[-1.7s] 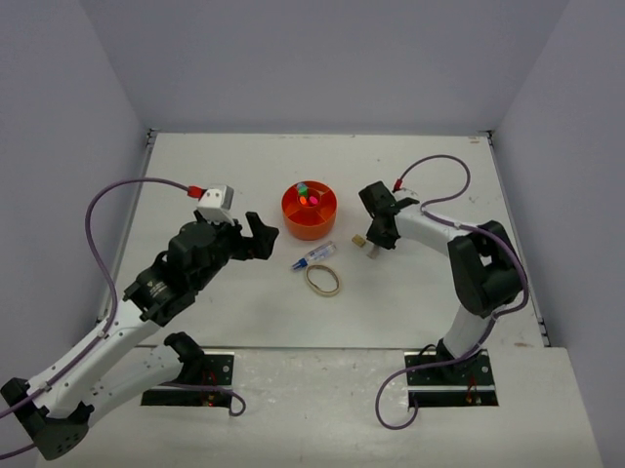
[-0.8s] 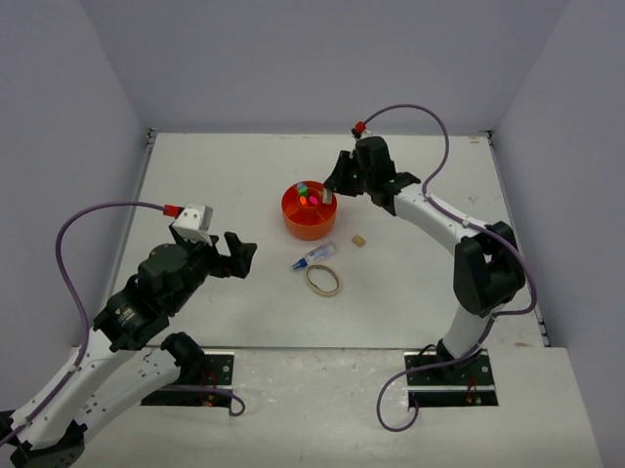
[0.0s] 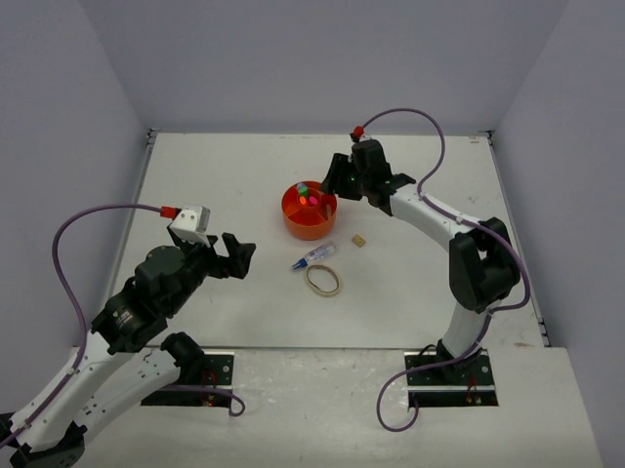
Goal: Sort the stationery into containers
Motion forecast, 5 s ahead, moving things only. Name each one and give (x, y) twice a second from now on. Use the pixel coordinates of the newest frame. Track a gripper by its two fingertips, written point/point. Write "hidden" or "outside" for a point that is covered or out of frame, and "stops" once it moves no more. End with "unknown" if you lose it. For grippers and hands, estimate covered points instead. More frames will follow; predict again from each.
small tan eraser: (358, 241) (358, 241) (358, 241) (358, 242) (360, 244) (359, 242) (341, 219) (329, 207) hidden hidden hidden
robot's right gripper: (321, 188)/(336, 191) (348, 214)/(364, 215) (356, 236)/(370, 234) (353, 235)/(365, 233) (354, 245)/(366, 244) (359, 246)/(362, 246) (337, 206)/(340, 206) (326, 207)/(330, 207) (325, 204)/(336, 205) (331, 275)/(340, 272) (338, 286)/(343, 285)

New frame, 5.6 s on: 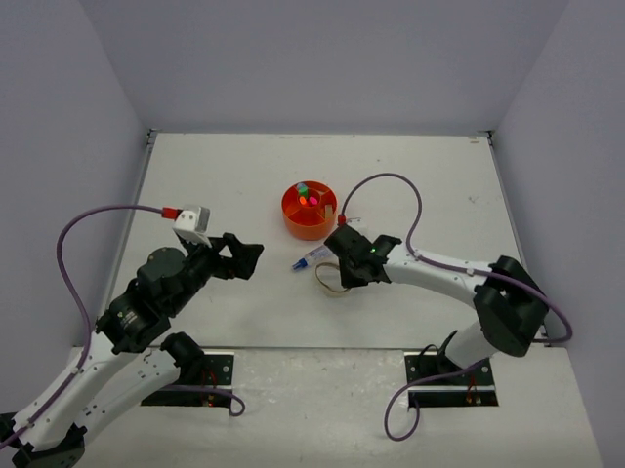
beige tape ring: (333, 277) (320, 262) (309, 255) (292, 227) (287, 199) (288, 189) (288, 194) (289, 200) stops
robot's left gripper: (230, 239)/(262, 245) (288, 242)/(308, 243) (304, 237)/(307, 237) (276, 201)/(281, 201) (277, 172)/(283, 173) (286, 172)/(292, 172) (285, 175)/(291, 175) (278, 177)/(297, 178) (243, 171)/(278, 167) (286, 249)/(315, 254) (292, 252)/(320, 263)
robot's right gripper: (348, 282)/(350, 282) (334, 266)/(336, 266) (321, 260)/(323, 260) (323, 257)/(357, 256) (342, 262)/(376, 261) (345, 263)/(380, 262) (346, 264)/(380, 263) (344, 266)/(379, 264) (335, 268)/(369, 265) (342, 254)/(375, 254) (356, 255)/(389, 254)

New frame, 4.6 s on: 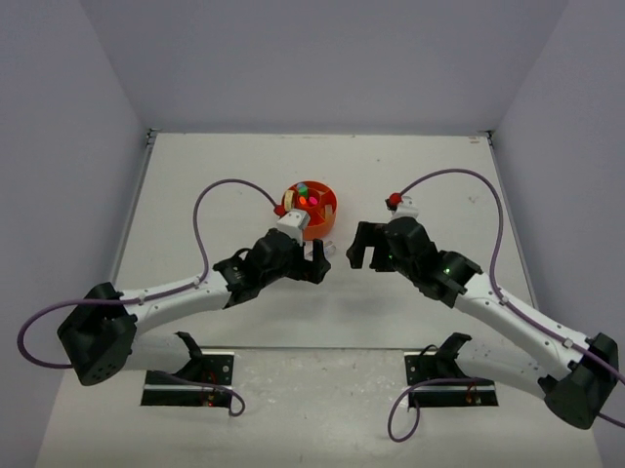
clear glue bottle with blue cap: (314, 255) (314, 255) hidden hidden (343, 273) (352, 255) (344, 236) (340, 232) (336, 230) (332, 230) (330, 229)
robot's left gripper: (298, 255)/(327, 263) (295, 251)/(321, 262) (304, 257)/(320, 266) (310, 260)/(318, 265) (338, 272)/(345, 277) (350, 263)/(356, 265) (340, 240)/(345, 238) (338, 241)/(344, 238) (336, 239)/(341, 235) (335, 240)/(340, 236) (329, 240)/(334, 236)
robot's right gripper: (349, 252)/(381, 252) (357, 257)/(390, 255) (358, 260)/(390, 257) (357, 261)/(390, 258) (364, 253)/(397, 257) (362, 257)/(390, 259) (339, 277)/(361, 271) (330, 262)/(351, 259) (329, 253)/(346, 253) (328, 254)/(337, 253) (326, 253)/(332, 252)

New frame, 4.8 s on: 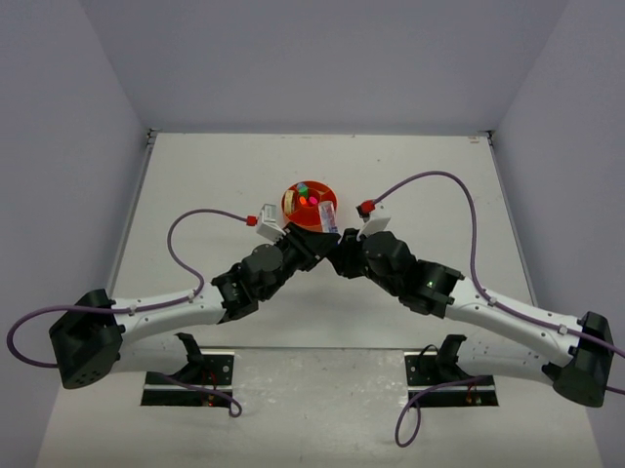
clear glue bottle with blue cap: (331, 229) (329, 230) (328, 234) (327, 253) (315, 276) (321, 249) (320, 229) (316, 222) stops
robot's left gripper: (334, 239)/(339, 235) (323, 240)/(335, 233) (305, 243)/(327, 236) (299, 213)/(329, 228) (309, 234)/(329, 271) (229, 208)/(267, 221) (214, 222)/(251, 234) (216, 228)/(252, 242) stops
robot's right gripper: (328, 252)/(334, 251) (330, 254)/(335, 251) (336, 258)/(341, 256) (341, 274)/(346, 270) (334, 296)/(337, 291) (335, 261)/(340, 258) (325, 240)/(330, 239) (326, 235)/(331, 233) (326, 236)/(331, 234) (319, 226)/(332, 221) (319, 220)/(342, 212)

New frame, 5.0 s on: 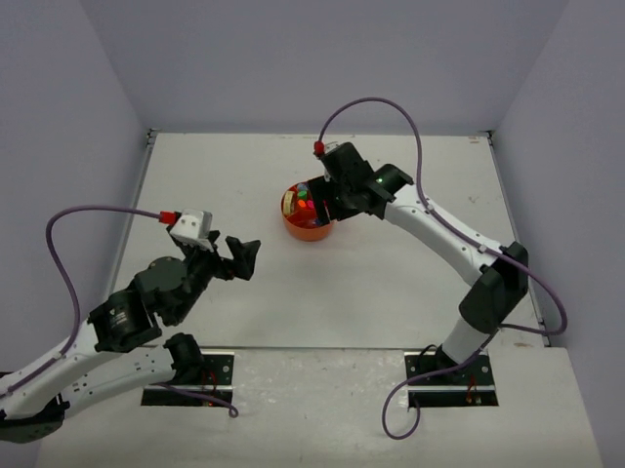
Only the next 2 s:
robot's left gripper: (221, 231)/(259, 241) (200, 215)/(238, 208) (180, 219)/(216, 208) (168, 236)/(206, 226) (162, 237)/(200, 225)
robot's right gripper: (321, 218)/(344, 210) (392, 216)/(432, 212) (433, 222)/(474, 228) (426, 230)/(466, 236) (425, 234)/(464, 241)

